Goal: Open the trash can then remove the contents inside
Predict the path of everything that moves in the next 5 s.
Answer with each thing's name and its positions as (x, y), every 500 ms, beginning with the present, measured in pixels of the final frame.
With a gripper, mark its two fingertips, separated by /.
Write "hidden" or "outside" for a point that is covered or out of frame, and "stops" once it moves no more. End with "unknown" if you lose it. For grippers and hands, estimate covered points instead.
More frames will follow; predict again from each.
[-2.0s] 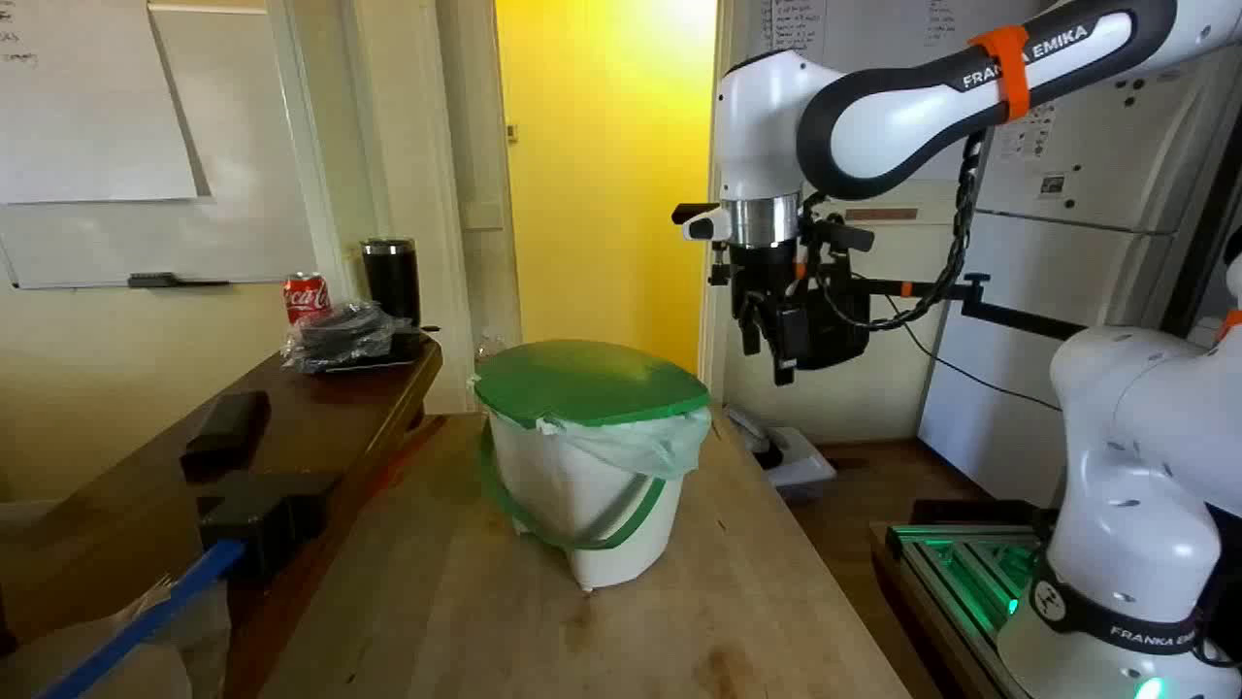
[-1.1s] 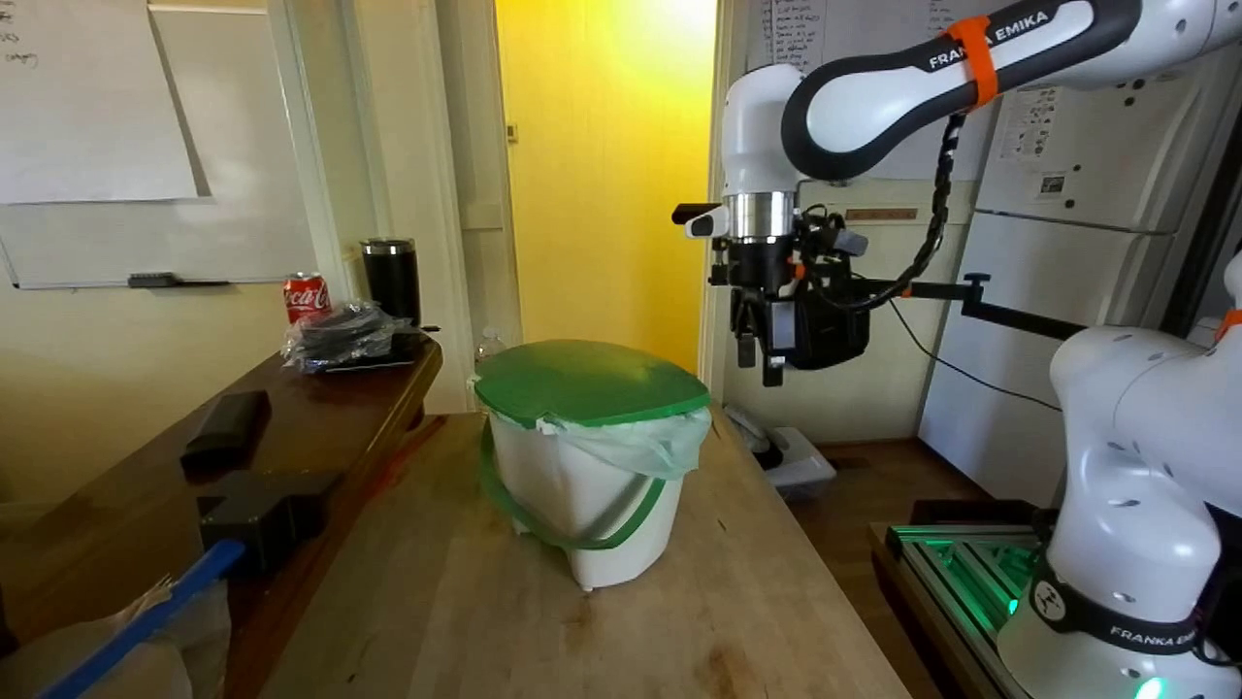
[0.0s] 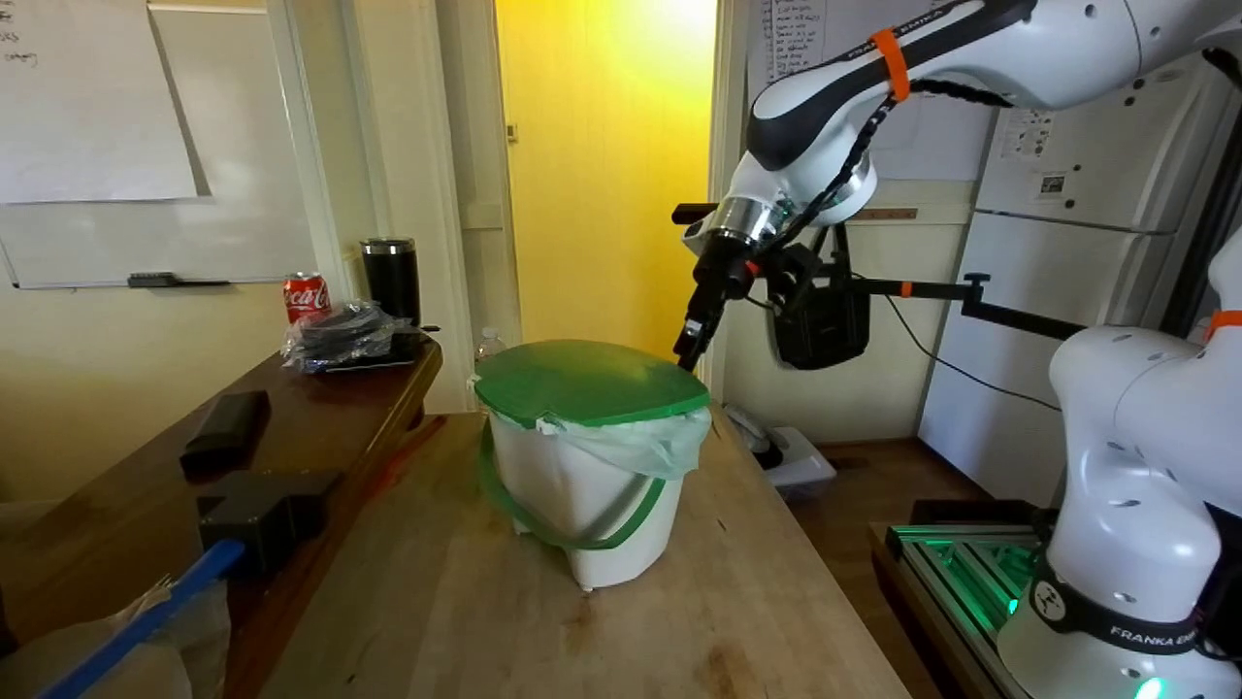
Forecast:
green trash can lid: (590, 382) (584, 384) (583, 384) (580, 383) (574, 376) (570, 357) (562, 336) (551, 324) (541, 317) (530, 310) (516, 304)
gripper: (683, 377)/(684, 360) (670, 385)/(664, 359) (669, 393)/(661, 368) (661, 394)/(654, 369) (655, 381)/(654, 356) (647, 344)/(656, 316) (627, 293)/(641, 267) (602, 268)/(620, 245) (584, 249)/(611, 225) (572, 253)/(603, 233) (548, 242)/(581, 220)

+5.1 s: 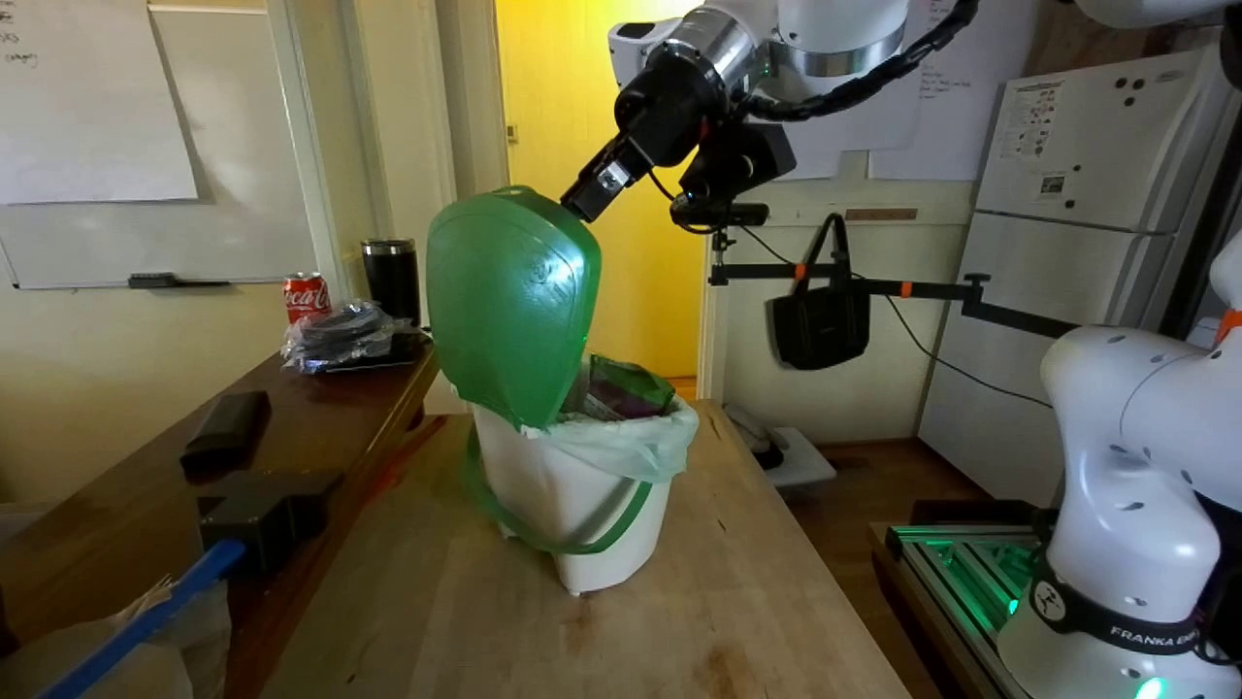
purple and green snack bag: (605, 450) (605, 450) (605, 450) (605, 450) (605, 450) (605, 450) (605, 450) (605, 449) (605, 440) (604, 431) (610, 399)
gripper: (547, 241)/(580, 219) (562, 245)/(585, 225) (608, 246)/(624, 235) (658, 262)/(660, 251) (668, 317)/(659, 309) (653, 357)/(637, 355) (629, 360)/(614, 356) (610, 378)/(600, 380) (598, 389)/(597, 389) (596, 380)/(596, 380) (606, 342)/(606, 341)

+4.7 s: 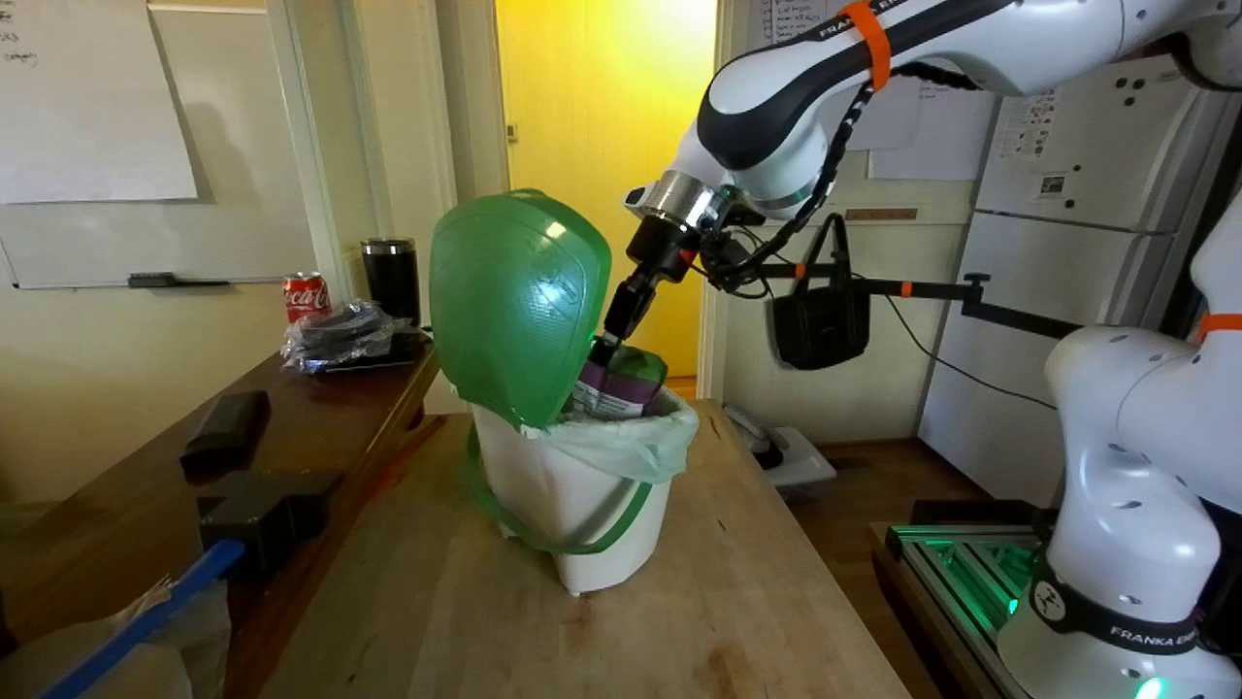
purple and green snack bag: (603, 427) (616, 374) (627, 320) (649, 291) (706, 333) (745, 386) (769, 444) (763, 512) (753, 558) (743, 565) (743, 565)
gripper: (600, 365)/(599, 365) (610, 310)/(610, 310) (623, 251)/(623, 250) (642, 223)/(643, 222) (699, 259)/(700, 259) (748, 310)/(750, 310) (748, 377)/(750, 377) (744, 450)/(745, 450) (729, 479)/(741, 482) (703, 456)/(740, 464) (692, 413)/(736, 423)

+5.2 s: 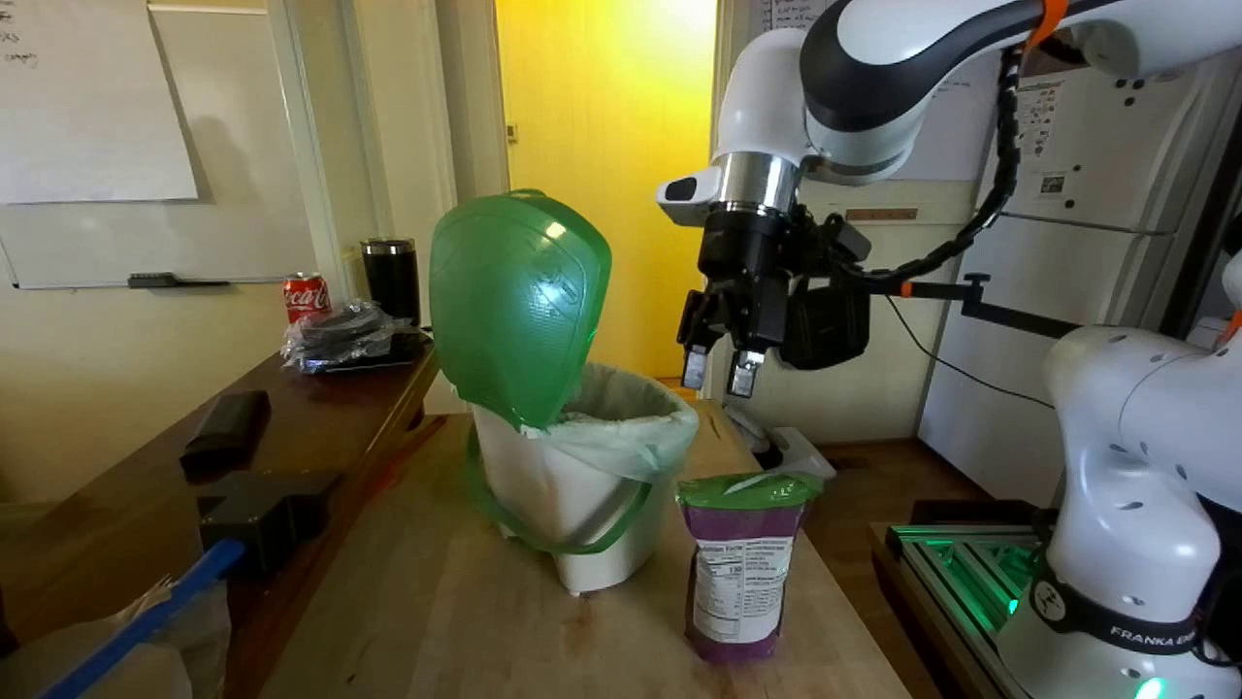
gripper: (692, 392)/(737, 400) (671, 344)/(708, 359) (645, 337)/(674, 358) (635, 327)/(660, 349) (596, 318)/(609, 347) (572, 326)/(582, 360) (557, 333)/(567, 369) (549, 345)/(561, 382) (542, 356)/(557, 394) (537, 361)/(553, 398) (533, 366)/(550, 403)

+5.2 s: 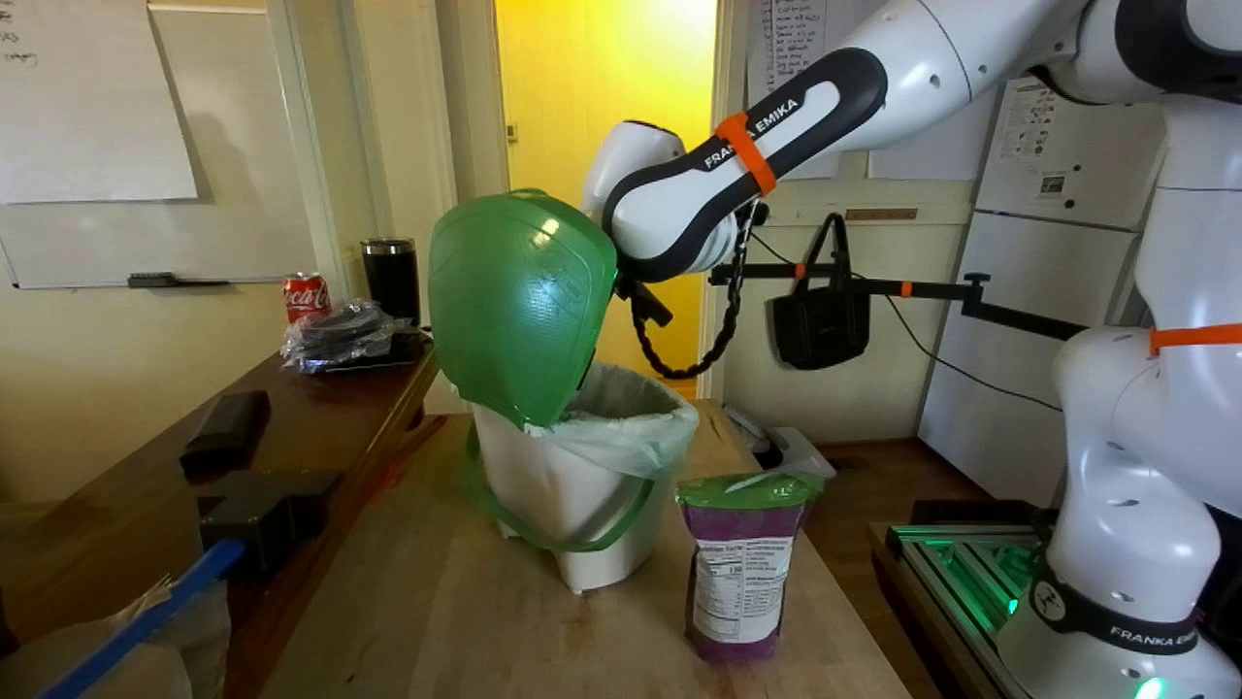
gripper: (533, 369)/(549, 405) (532, 378)/(545, 407) (531, 379)/(542, 404) (529, 370)/(539, 392) (528, 344)/(538, 367) (533, 317)/(541, 335) (542, 297)/(550, 314) (558, 271)/(563, 284) (577, 248)/(580, 258) (594, 236)/(596, 244) (615, 237)/(616, 244)

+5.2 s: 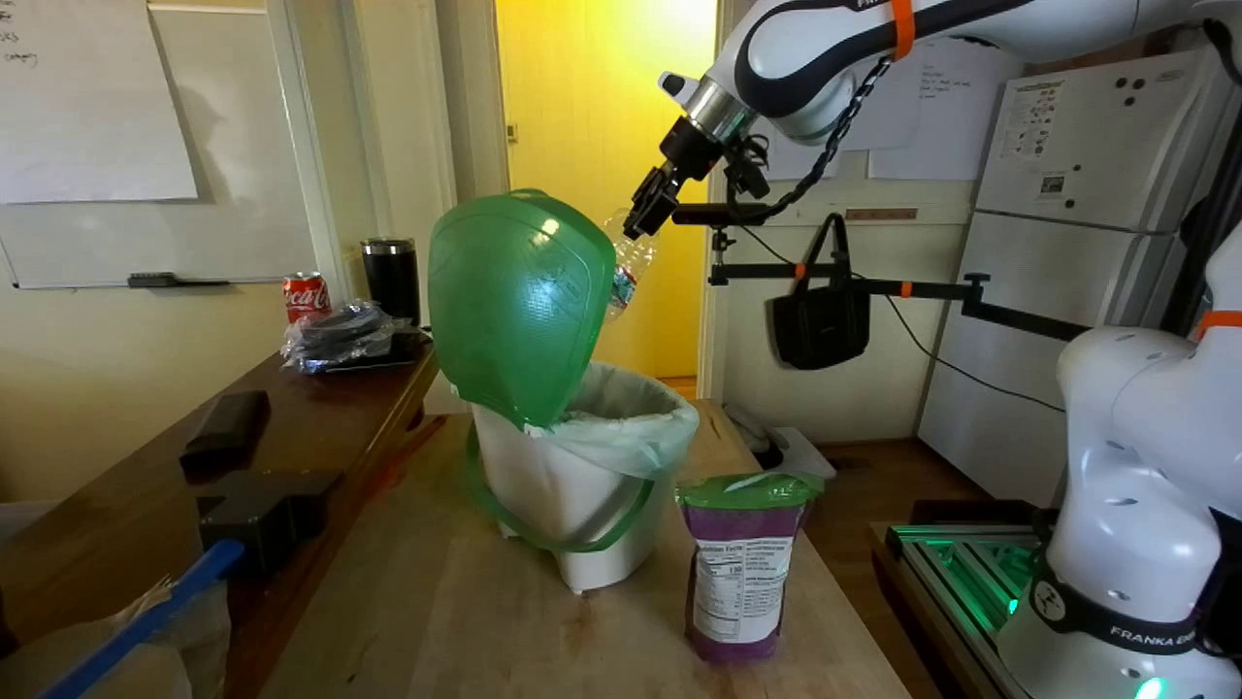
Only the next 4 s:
clear plastic water bottle: (617, 270) (627, 283) (627, 311) (629, 339) (637, 360) hidden hidden hidden hidden
gripper: (623, 237)/(624, 244) (636, 246)/(636, 252) (632, 271)/(632, 279) (634, 294)/(634, 303) (638, 315)/(638, 324) (637, 316)/(638, 336) (636, 315)/(637, 336) (631, 299)/(632, 324) (626, 256)/(627, 280)

